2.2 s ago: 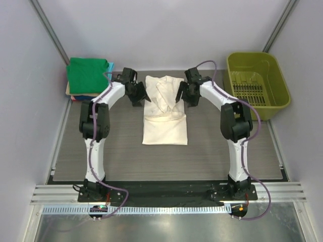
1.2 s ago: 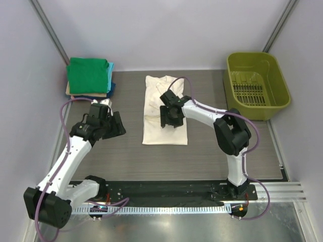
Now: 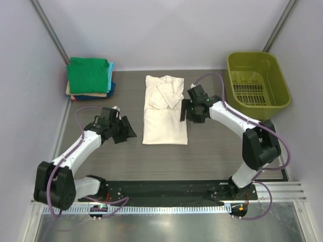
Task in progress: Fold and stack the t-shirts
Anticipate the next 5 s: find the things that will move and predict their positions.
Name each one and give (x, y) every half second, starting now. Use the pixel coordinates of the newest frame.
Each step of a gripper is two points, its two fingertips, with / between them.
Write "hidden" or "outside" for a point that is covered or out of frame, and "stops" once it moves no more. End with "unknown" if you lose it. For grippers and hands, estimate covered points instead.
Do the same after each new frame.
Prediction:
cream t-shirt: (165, 111) (165, 111) (165, 111) (164, 113) (163, 118) (161, 130) (161, 125) (160, 123) stops
robot's left gripper: (127, 139)/(136, 135) (137, 142)/(144, 138) (141, 143)/(147, 139) (145, 143)/(145, 143) (145, 148)/(145, 148) (138, 153)/(138, 153) (138, 127)/(138, 127) (137, 111)/(137, 111) (135, 99)/(143, 94) (130, 107)/(140, 102) (135, 115)/(143, 110)
robot's right gripper: (181, 121)/(193, 122) (179, 140)/(190, 142) (179, 142)/(186, 144) (182, 144)/(185, 145) (188, 150)/(188, 150) (191, 153)/(191, 153) (190, 123)/(190, 123) (186, 110)/(186, 110) (177, 96)/(188, 99) (186, 108)/(198, 111) (190, 128)/(203, 132)

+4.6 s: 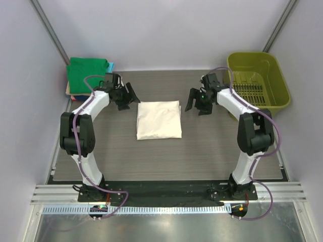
cream t-shirt: (159, 120) (161, 121) (164, 121) (163, 120) (142, 106) (125, 93) (111, 78) (100, 68) (94, 68) (92, 68) (88, 70)
robot's left gripper: (131, 108)/(140, 102) (136, 114)/(143, 109) (142, 111)/(148, 106) (154, 110)/(155, 110) (142, 92)/(142, 92) (125, 72)/(125, 72) (106, 58)/(106, 58) (92, 47)/(92, 47) (86, 48)/(86, 48) (80, 47)/(80, 47) (66, 57)/(73, 51)
robot's right gripper: (186, 110)/(199, 114) (190, 128)/(203, 132) (191, 135)/(203, 138) (191, 135)/(203, 139) (190, 133)/(202, 137) (189, 133)/(201, 136) (189, 133)/(201, 136) (189, 133)/(201, 136) (189, 134)/(200, 137) (188, 136)/(200, 139) (188, 141)/(200, 145)

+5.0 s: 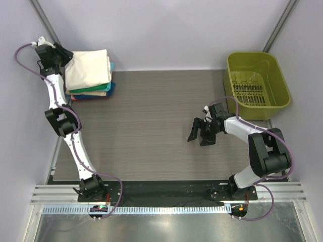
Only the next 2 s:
robot's left gripper: (67, 56)/(72, 52) (56, 64)/(67, 52) (57, 87)/(70, 73) (88, 134)/(103, 126) (97, 125)/(112, 121)
robot's right gripper: (188, 140)/(200, 144) (186, 140)/(198, 143) (182, 137)/(194, 139) (185, 142)/(196, 143) (186, 144)/(198, 145)

